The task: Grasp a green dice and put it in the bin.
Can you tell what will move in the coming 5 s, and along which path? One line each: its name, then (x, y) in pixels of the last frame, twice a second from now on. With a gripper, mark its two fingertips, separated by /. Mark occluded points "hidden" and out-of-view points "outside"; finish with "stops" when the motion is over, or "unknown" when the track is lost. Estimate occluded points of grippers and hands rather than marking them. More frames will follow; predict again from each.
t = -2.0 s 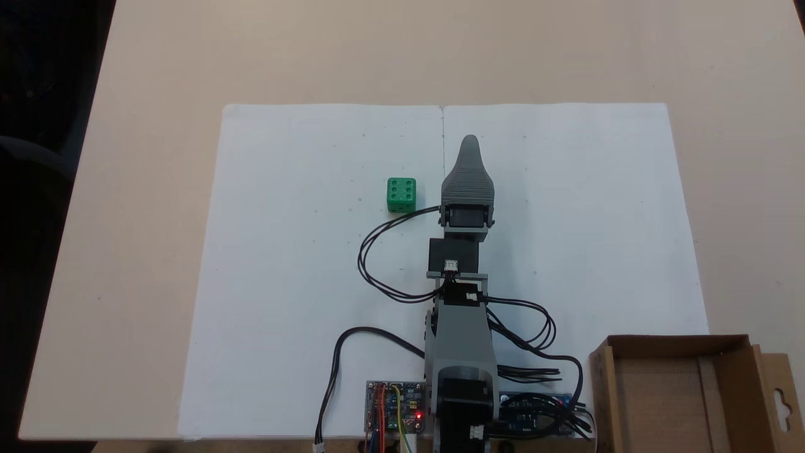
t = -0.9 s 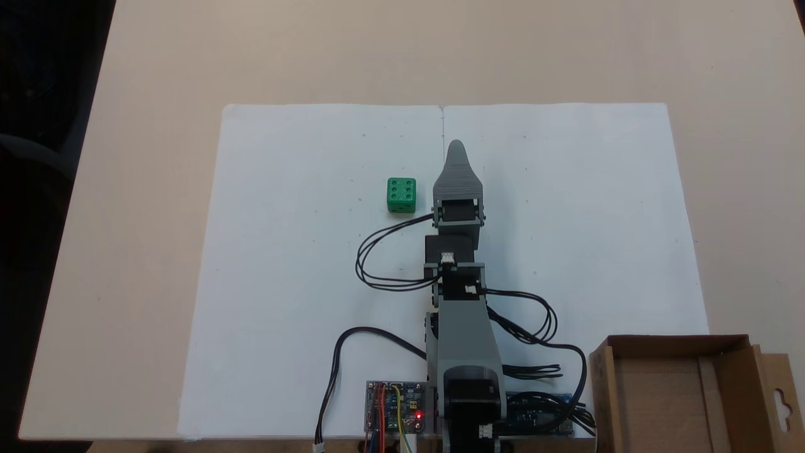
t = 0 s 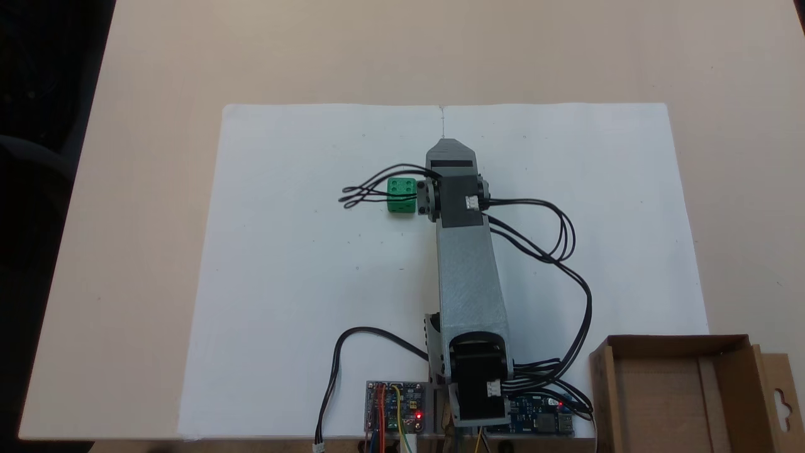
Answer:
gripper: (447, 150)/(443, 193) (424, 172)/(417, 213) (415, 174)/(409, 212) (414, 180)/(407, 216) (403, 177)/(397, 213) (402, 182)/(397, 216) (406, 180)/(399, 214) (406, 183)/(400, 215) (409, 183)/(403, 214) (408, 192)/(403, 214) (409, 195)/(405, 213)

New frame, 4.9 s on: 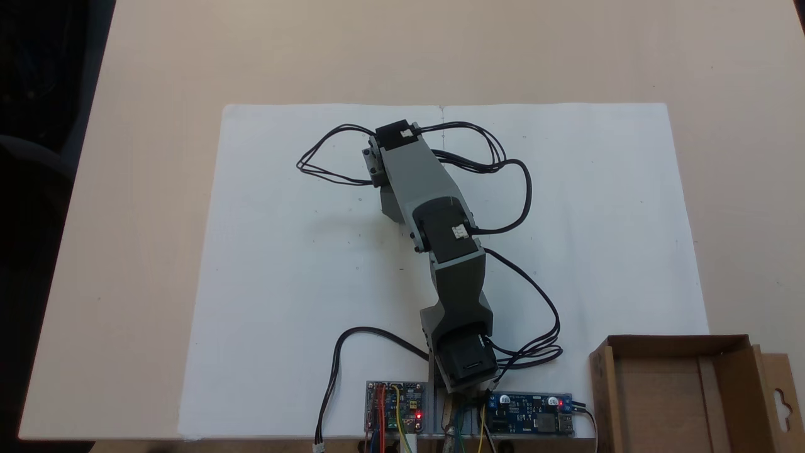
green dice: hidden hidden hidden hidden hidden (686, 383) (667, 377) (655, 374) stops
gripper: (407, 196)/(403, 214) (484, 122)/(471, 140) (698, 143)/(670, 153) (747, 299)/(715, 300) (729, 372)/(697, 371) (746, 377)/(684, 378) (761, 326)/(701, 336) (714, 140)/(668, 176) (535, 67)/(519, 116) (477, 114)/(470, 159) (464, 165)/(459, 203)

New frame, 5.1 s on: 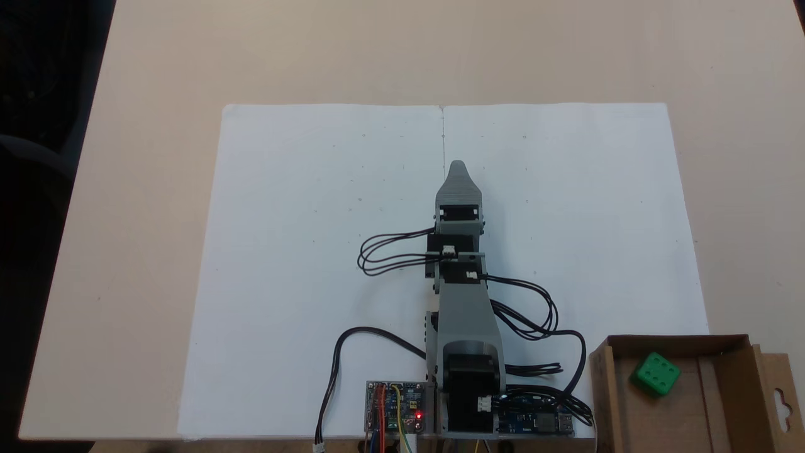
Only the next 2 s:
gripper: (459, 167)/(455, 204) (453, 157)/(450, 184) (462, 144)/(456, 159) stops

